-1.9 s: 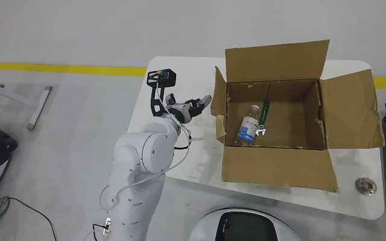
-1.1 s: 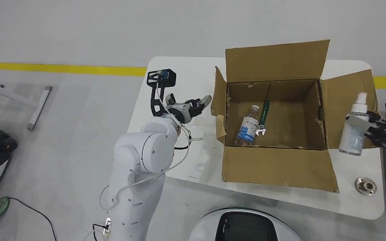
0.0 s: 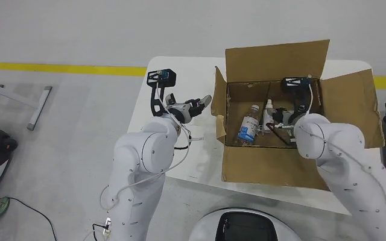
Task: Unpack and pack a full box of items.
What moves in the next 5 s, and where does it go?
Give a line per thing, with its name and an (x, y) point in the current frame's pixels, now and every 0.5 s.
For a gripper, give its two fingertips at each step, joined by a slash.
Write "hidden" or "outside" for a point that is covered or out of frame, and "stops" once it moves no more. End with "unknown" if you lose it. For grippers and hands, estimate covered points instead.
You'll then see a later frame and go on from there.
robot's right gripper: (265, 111)/(302, 111) (351, 98)/outside outside (371, 187)/outside (355, 181)/outside (356, 184)/(383, 187) (355, 185)/(378, 188) (369, 172)/(377, 173) outside outside (314, 122)/(320, 121)

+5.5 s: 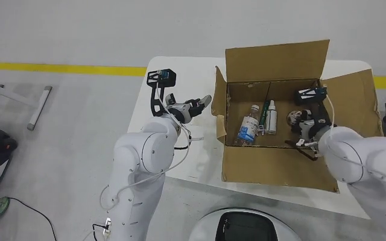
round metal flange: (296, 118) (290, 124) (286, 128) stops
robot's left gripper: (171, 101)/(212, 98) (171, 101)/(212, 98) (171, 101)/(212, 98) (171, 101)/(212, 98) (171, 101)/(212, 98) (171, 101)/(212, 98) (172, 102)/(212, 99) (188, 103)/(205, 100) (224, 107)/(225, 107) (242, 117)/(242, 117) (230, 115)/(248, 117)
robot's right gripper: (292, 119)/(299, 118) (277, 116)/(302, 112) outside outside (316, 123)/(316, 123) (295, 129)/(295, 129) (302, 112)/(302, 112) (353, 60)/(353, 60) (335, 49)/(335, 49) (327, 47)/(326, 48) (323, 51)/(323, 51)

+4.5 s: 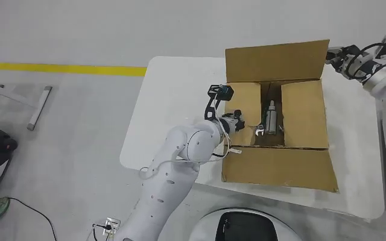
robot's left gripper: (242, 117)/(242, 117) (230, 115)/(248, 117) (199, 109)/(236, 111) (178, 125)/(213, 126) (174, 149)/(208, 155) (190, 153)/(222, 174) (199, 137)/(233, 157) (202, 119)/(239, 132) (194, 117)/(230, 124) (185, 114)/(221, 118) (176, 119)/(211, 122)
robot's right gripper: (327, 47)/(326, 48) (323, 51)/(323, 51) (319, 58)/(319, 58) (305, 85)/(305, 85) (298, 94)/(299, 94) (296, 94)/(296, 94) (290, 95)/(290, 95) (310, 74)/(310, 74) (282, 97)/(283, 97) (272, 100)/(272, 100) (272, 98)/(272, 98)

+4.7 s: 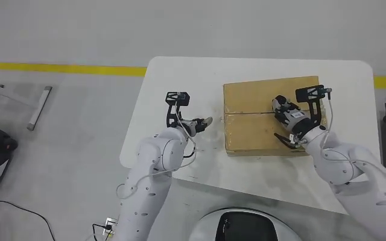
robot's left gripper: (178, 117)/(213, 120) (176, 119)/(211, 123) (192, 113)/(225, 128) (187, 101)/(223, 112) (194, 92)/(233, 104) (220, 77)/(259, 98) (239, 77)/(276, 102) (257, 75)/(293, 101) (272, 74)/(309, 100) (239, 62)/(281, 77) (171, 91)/(215, 95)
robot's right gripper: (272, 100)/(272, 100) (272, 98)/(272, 98) (273, 100)/(273, 100) (270, 102)/(270, 102) (277, 94)/(277, 94) (333, 77)/(334, 77) (357, 83)/(357, 83) (374, 90)/(374, 90) (382, 91)/(382, 91) (358, 84)/(358, 84) (289, 91)/(289, 91)

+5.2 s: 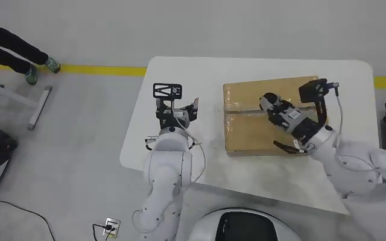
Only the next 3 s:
brown cardboard box: (276, 116) (276, 116) (276, 116) (276, 116) (276, 116) (268, 118) (264, 119)
robot's left gripper: (156, 98)/(200, 100) (154, 105)/(196, 108) (161, 104)/(203, 109) (169, 103)/(211, 109) (171, 102)/(212, 108) (174, 96)/(218, 106) (172, 99)/(216, 109)
robot's right gripper: (258, 99)/(259, 99) (248, 104)/(248, 104) (273, 100)/(273, 99) (298, 99)/(298, 98) (356, 90)/(356, 90) (313, 116)/(313, 116) (362, 114)/(365, 113)

